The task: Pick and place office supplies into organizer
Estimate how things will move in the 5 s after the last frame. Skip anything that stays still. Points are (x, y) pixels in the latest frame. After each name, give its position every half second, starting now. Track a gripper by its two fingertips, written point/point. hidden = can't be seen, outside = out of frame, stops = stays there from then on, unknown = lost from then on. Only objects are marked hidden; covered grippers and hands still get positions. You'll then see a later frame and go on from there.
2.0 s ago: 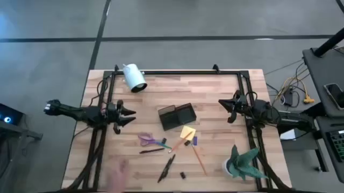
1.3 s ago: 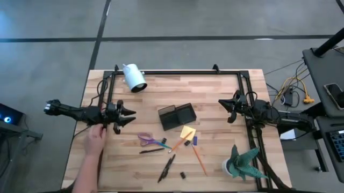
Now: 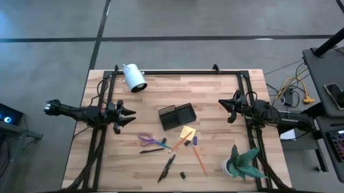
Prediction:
robot's left gripper: (136, 114)/(136, 119) (136, 114)/(136, 119) (136, 113)/(136, 118) (135, 116)/(135, 121) (135, 120)/(134, 126) stops

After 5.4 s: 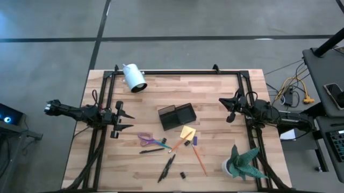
robot's left gripper: (135, 120)/(134, 126) (135, 120)/(134, 126) (127, 112)/(127, 119) (128, 113)/(126, 119) stops

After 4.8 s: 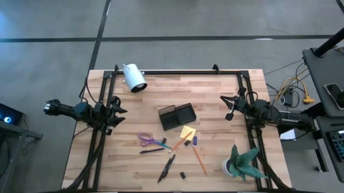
robot's left gripper: (130, 114)/(128, 120) (130, 114)/(128, 120) (130, 114)/(128, 120) (124, 109)/(123, 115) (120, 105)/(116, 109) (122, 93)/(120, 96) (124, 90)/(123, 92) (137, 90)/(136, 92) (158, 104)/(158, 106) (154, 107)/(154, 109) (145, 121)/(145, 124)
robot's right gripper: (220, 97)/(220, 97) (220, 97)/(220, 97) (220, 97)/(220, 97) (220, 97)/(220, 97) (220, 97)/(220, 97) (220, 97)/(220, 96) (221, 95)/(221, 95) (225, 97)/(225, 97) (222, 97)/(222, 97) (208, 97)/(208, 96) (200, 112)/(200, 112)

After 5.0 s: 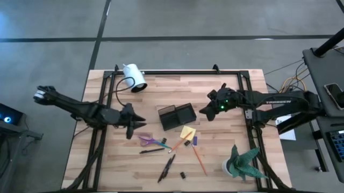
purple-handled scissors: (151, 141) (151, 141) (151, 141) (151, 141) (151, 141) (151, 141) (152, 141) (151, 138) (146, 126) (148, 109) (150, 103)
black binder clip: (164, 141) (164, 141) (164, 141) (164, 141) (164, 141) (164, 141) (164, 140) (164, 137) (165, 134) stops
robot's left gripper: (145, 121)/(145, 124) (141, 130)/(141, 133) (141, 136)/(141, 143) (142, 136)/(141, 142) (144, 134)/(143, 141) (145, 136)/(145, 143) (145, 140)/(145, 142) (144, 139)/(143, 141) (137, 125)/(136, 127) (141, 104)/(141, 106) (144, 99)/(144, 99)
robot's right gripper: (200, 112)/(200, 112) (206, 123)/(206, 123) (206, 129)/(207, 128) (202, 127)/(204, 121) (204, 123)/(206, 115) (204, 122)/(206, 115) (204, 122)/(206, 115) (204, 122)/(206, 115) (203, 116)/(206, 109) (205, 108)/(209, 101) (206, 106)/(211, 100)

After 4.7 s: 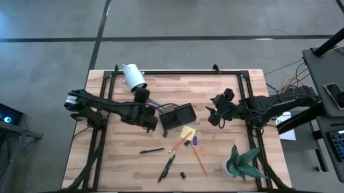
purple-handled scissors: (150, 102) (150, 105) (141, 101) (140, 101) (140, 101) (140, 101) (141, 102) (141, 105) (141, 108) (140, 111) (140, 112)
robot's left gripper: (142, 98)/(141, 99) (147, 101)/(147, 101) (140, 105)/(140, 105) (132, 107)/(134, 113) (136, 100)/(139, 104) (133, 97)/(134, 101) (135, 100)/(136, 103) (135, 105)/(136, 109) (134, 113)/(135, 117) (135, 116)/(135, 117) (132, 110)/(132, 110)
robot's right gripper: (206, 107)/(210, 100) (206, 106)/(210, 100) (205, 112)/(209, 107) (205, 115)/(208, 109) (205, 113)/(208, 106) (205, 106)/(209, 101) (205, 106)/(209, 101) (206, 106)/(210, 101) (206, 106)/(209, 101) (206, 105)/(210, 100) (206, 103)/(210, 98)

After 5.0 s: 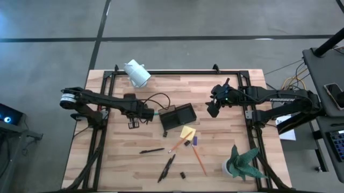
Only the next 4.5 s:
robot's left gripper: (132, 110)/(132, 110) (133, 116)/(133, 117) (133, 112)/(135, 117) (132, 114)/(133, 119) (134, 116)/(134, 117) (133, 115)/(133, 116) (132, 109)/(132, 109) (133, 112)/(134, 112) (130, 109)/(133, 112) (126, 106)/(128, 109)
robot's right gripper: (206, 103)/(210, 98) (206, 105)/(209, 98) (208, 104)/(211, 98) (208, 98)/(213, 94) (208, 97)/(213, 93) (209, 95)/(214, 90) (208, 95)/(214, 90) (203, 105)/(206, 98) (200, 107)/(201, 99) (200, 107)/(202, 99)

